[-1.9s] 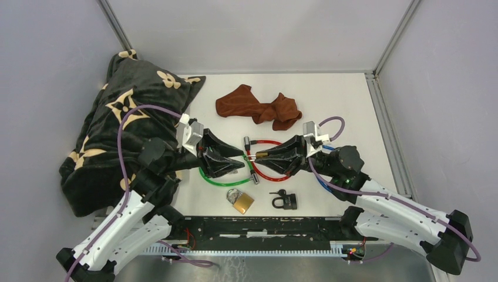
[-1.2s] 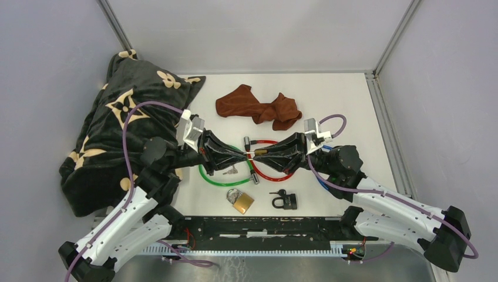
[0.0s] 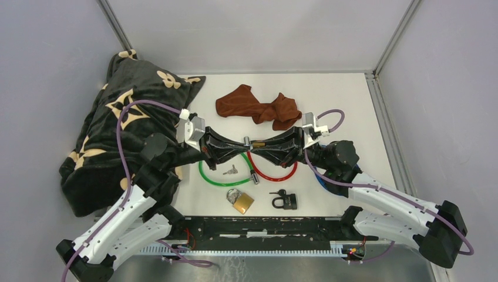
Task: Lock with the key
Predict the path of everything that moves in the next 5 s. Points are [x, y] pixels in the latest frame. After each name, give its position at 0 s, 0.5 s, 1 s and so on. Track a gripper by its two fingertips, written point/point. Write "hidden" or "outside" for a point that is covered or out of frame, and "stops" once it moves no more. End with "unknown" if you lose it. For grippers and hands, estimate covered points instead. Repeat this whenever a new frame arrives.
small brass padlock: [255, 145] [255, 144] [256, 146] [254, 155] [252, 157] [250, 163] [243, 161] hidden [233, 171] [239, 170] [243, 172]
small silver key: hidden hidden hidden hidden hidden [262, 164] [254, 160] hidden hidden hidden [254, 175]
robot's left gripper: [249, 147]/[249, 147] [252, 149]/[252, 149] [252, 151]/[252, 151] [249, 158]/[250, 162] [250, 161]/[250, 161] [246, 165]/[246, 165] [234, 161]/[234, 161] [204, 164]/[204, 164] [218, 162]/[218, 162] [237, 170]/[237, 170] [239, 171]/[239, 171]
robot's right gripper: [251, 149]/[251, 146] [250, 147]/[251, 144] [252, 149]/[252, 146] [251, 155]/[252, 153] [250, 158]/[251, 155] [261, 156]/[264, 139] [262, 171]/[263, 153] [261, 171]/[264, 152] [258, 173]/[261, 156] [252, 181]/[254, 164] [250, 180]/[250, 171]

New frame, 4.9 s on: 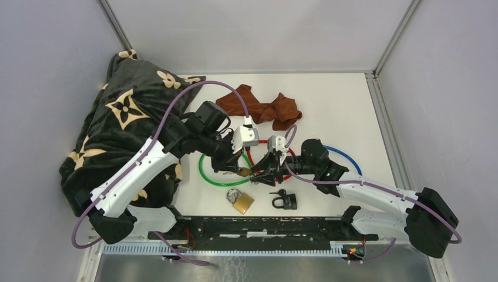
small brass padlock: [243, 171] [243, 173] [249, 167] [251, 163] [243, 157] [231, 169] hidden hidden [206, 199] stops
small silver key: [254, 175] hidden [261, 167] [262, 167] [270, 177] [270, 171] [263, 174] [260, 176] [260, 176] [260, 176] [249, 182]
robot's left gripper: [238, 171]/[238, 171] [239, 171]/[239, 171] [243, 163]/[243, 163] [245, 161]/[245, 161] [237, 155]/[237, 155] [228, 168]/[228, 168] [204, 193]/[204, 193] [202, 194]/[202, 194] [202, 197]/[202, 197] [205, 194]/[205, 203] [215, 164]/[219, 184]
robot's right gripper: [250, 179]/[251, 170] [247, 176]/[247, 176] [258, 168]/[258, 168] [261, 166]/[261, 166] [273, 178]/[273, 178] [271, 169]/[271, 169] [264, 173]/[264, 173] [259, 176]/[259, 176] stops

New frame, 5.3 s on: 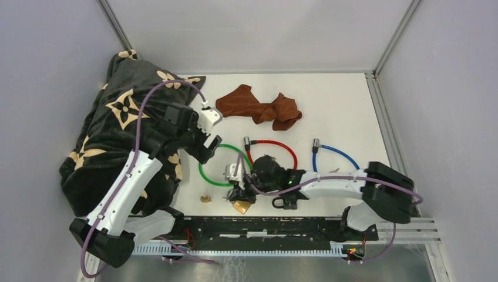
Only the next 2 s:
small silver key: [226, 197] [206, 210] [202, 208] stops
robot's left gripper: [197, 138]/[213, 154] [185, 139]/[205, 151] [185, 139]/[205, 151] [185, 140]/[204, 151] [182, 145]/[203, 150]
robot's right gripper: [230, 198]/[230, 198] [208, 208]/[208, 204] [219, 198]/[219, 171] [287, 139]/[306, 126] [340, 153]/[363, 157]

